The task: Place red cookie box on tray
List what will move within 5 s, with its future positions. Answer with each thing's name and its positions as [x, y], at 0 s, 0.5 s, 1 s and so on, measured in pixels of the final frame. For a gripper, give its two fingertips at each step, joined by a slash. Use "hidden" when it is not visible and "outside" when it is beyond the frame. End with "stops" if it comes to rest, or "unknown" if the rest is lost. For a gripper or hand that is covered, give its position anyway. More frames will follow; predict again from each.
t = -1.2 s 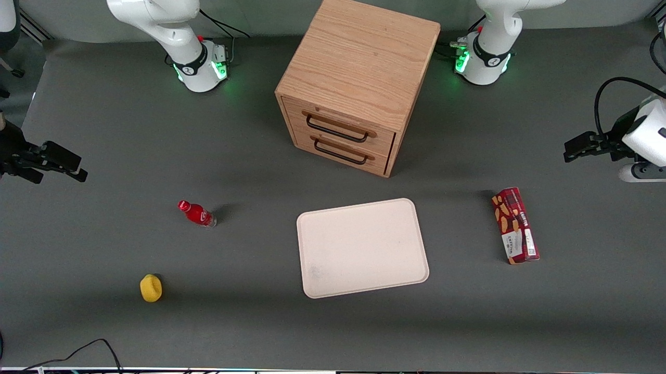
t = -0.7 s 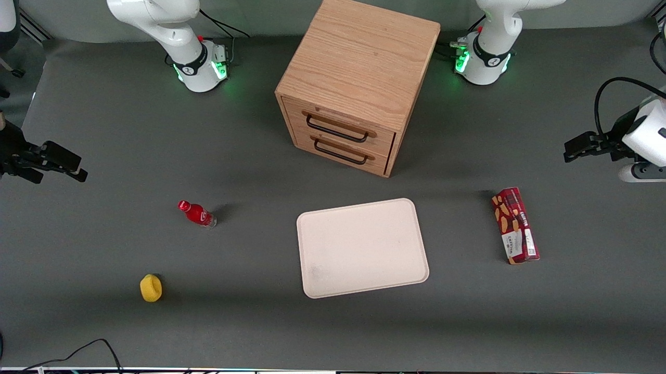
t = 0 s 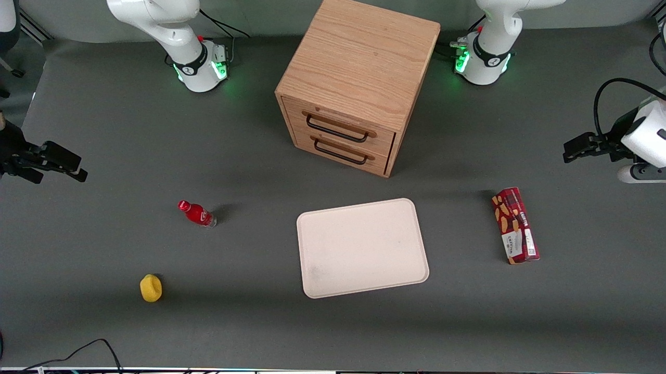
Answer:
red cookie box: [515, 225] [515, 225] [515, 225] [515, 225] [515, 225] [512, 227] [478, 232] [423, 231] [409, 233] stops
gripper: [566, 159]/[609, 158] [564, 162]/[607, 161] [557, 170]/[598, 169] [523, 218]/[557, 217] [507, 228]/[535, 227] [517, 230]/[522, 230] [492, 237]/[494, 237] [414, 232]/[415, 232] [411, 238]/[414, 237] [434, 240]/[461, 234] [537, 213]/[575, 210]

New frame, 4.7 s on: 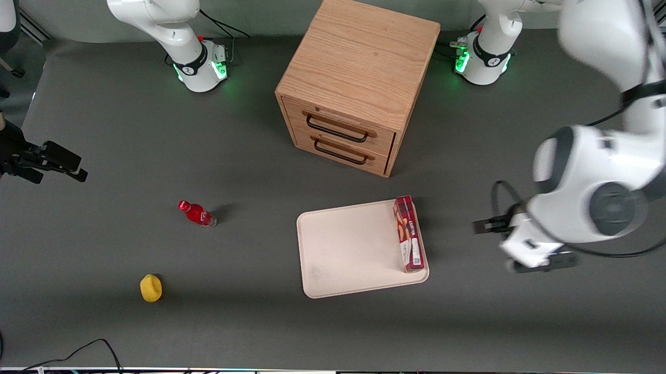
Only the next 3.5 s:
gripper: [479, 228]/[515, 223] [582, 199]/[621, 198] [623, 161]/outside [571, 161]/[612, 154] [561, 160]/[604, 154] [574, 154]/[619, 149] [578, 154]/[623, 150] [580, 155]/[624, 151]

